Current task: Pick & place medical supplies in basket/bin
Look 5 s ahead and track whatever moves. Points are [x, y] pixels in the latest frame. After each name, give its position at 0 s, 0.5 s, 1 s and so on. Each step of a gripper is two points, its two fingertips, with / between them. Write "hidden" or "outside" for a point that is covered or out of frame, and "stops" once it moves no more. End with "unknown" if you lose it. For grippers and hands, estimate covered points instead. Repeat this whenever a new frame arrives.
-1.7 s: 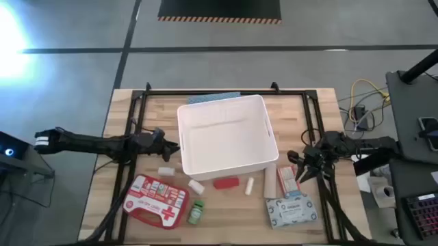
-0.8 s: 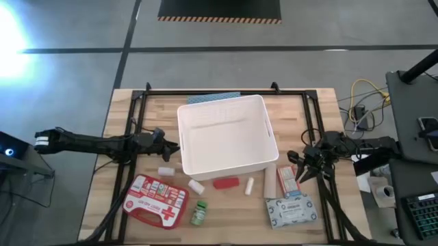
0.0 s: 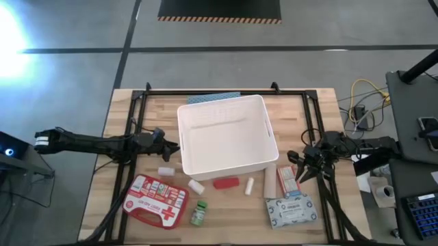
robot's left gripper: [178, 144]/[180, 147] [178, 144]/[180, 147] [178, 144]/[180, 147] [178, 144]/[180, 147] [178, 144]/[180, 147] [178, 144]/[180, 147] [178, 144]/[180, 147] [178, 143]/[180, 146] [178, 143]/[180, 146] [180, 146]/[182, 145] [182, 153]/[184, 152]
robot's right gripper: [299, 182]/[296, 181] [299, 182]/[296, 181] [299, 182]/[296, 181] [299, 182]/[296, 181] [299, 182]/[296, 181] [299, 182]/[296, 181] [295, 178]/[293, 176] [281, 149]/[280, 146] [283, 145]/[281, 144] [283, 139]/[282, 139] [286, 136]/[284, 136]

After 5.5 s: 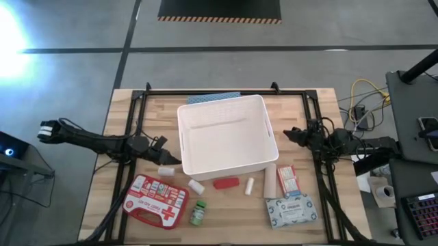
robot's left gripper: [181, 162]/[182, 163] [181, 164]/[183, 165] [180, 167]/[182, 168] [181, 168]/[183, 169] [178, 180]/[179, 182] [175, 179]/[177, 182] [171, 160]/[175, 164] [179, 161]/[187, 170] [176, 162]/[186, 169] [179, 163]/[188, 170] [178, 159]/[187, 159]
robot's right gripper: [284, 134]/[283, 133] [284, 129]/[284, 129] [288, 126]/[286, 126] [283, 144]/[285, 143] [287, 161]/[293, 157] stops

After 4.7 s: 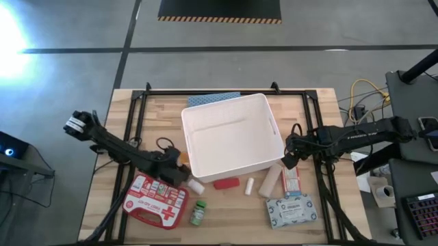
orange pill bottle: [183, 161] hidden hidden [179, 152] [181, 144] [182, 136] [198, 135] [224, 139] [236, 133] stops
robot's left gripper: [176, 160]/[186, 165] [181, 159]/[189, 158] [174, 154]/[185, 155] [169, 157]/[179, 158] [174, 156]/[180, 157] [178, 142]/[184, 143] [202, 125]/[207, 130] [208, 116]/[217, 127] [180, 139]/[185, 153] [174, 170]/[173, 183] [182, 179]/[182, 188]

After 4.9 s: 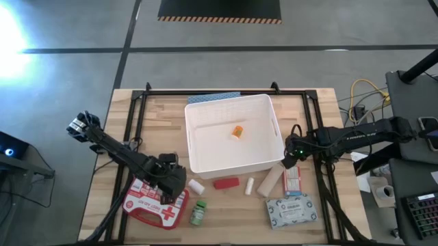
green-capped bottle: [198, 213] [198, 213] hidden hidden hidden hidden hidden hidden [224, 143] [228, 148] [236, 155]
robot's left gripper: [178, 177]/[178, 187] [187, 188]/[191, 195] [195, 207]/[203, 214] [198, 215]/[209, 220] [190, 213]/[200, 217] [191, 216]/[201, 220] [192, 213]/[200, 218] [199, 216]/[207, 223] [210, 172]/[217, 180] [221, 117]/[228, 125] [215, 121]/[225, 132]

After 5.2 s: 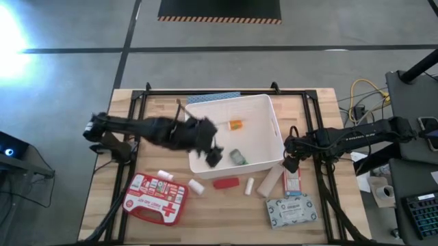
green-capped bottle: [239, 159] [233, 160] [228, 161] [226, 162] [228, 163] [229, 163] [229, 163] [227, 161] [222, 163] stops
beige bandage roll: [270, 180] [270, 180] [270, 180] [270, 180] [270, 180] [270, 180] [270, 180] [270, 181] [270, 196] stops
white plastic basket: [234, 135] [231, 136] [228, 136] [228, 137] [231, 136] [231, 136] [230, 135] [228, 136] stops
robot's left gripper: [212, 137]/[221, 150] [187, 175]/[198, 185] [180, 165]/[192, 173] [185, 171]/[196, 181] [188, 166]/[199, 178] [188, 165]/[198, 178] [175, 152]/[185, 166] [168, 145]/[177, 159] [167, 145]/[177, 158] [169, 147]/[179, 160] [170, 148]/[180, 160]
robot's right gripper: [286, 163]/[291, 157] [271, 162]/[274, 156] [266, 149]/[270, 144] [289, 165]/[293, 157] [297, 178]/[302, 173] [295, 181]/[303, 178] [280, 171]/[288, 172] [275, 171]/[283, 173] [273, 182]/[280, 180] [277, 198]/[274, 188] [276, 199]/[273, 186]

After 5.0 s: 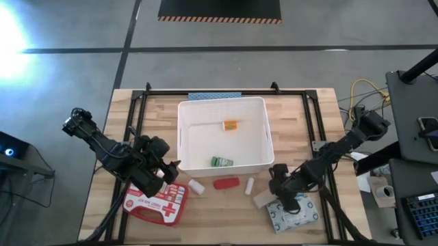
green-capped bottle: [222, 163] [222, 163] [222, 163] [222, 163] [222, 163] [218, 164] [212, 162] [212, 161] [213, 161] [214, 159] [218, 158]
beige bandage roll: [270, 196] [270, 195] [271, 190] [275, 137] [241, 129] [217, 147] [213, 142] [212, 141] [212, 140] stops
robot's right gripper: [276, 199]/[273, 186] [278, 198]/[275, 183] [281, 194]/[280, 190] [274, 144]/[276, 139] [248, 141]/[251, 131] [277, 148]/[280, 136] [285, 187]/[283, 173] [262, 199]/[255, 190] [255, 194]/[245, 187] [252, 191]/[245, 185] [256, 189]/[255, 188]

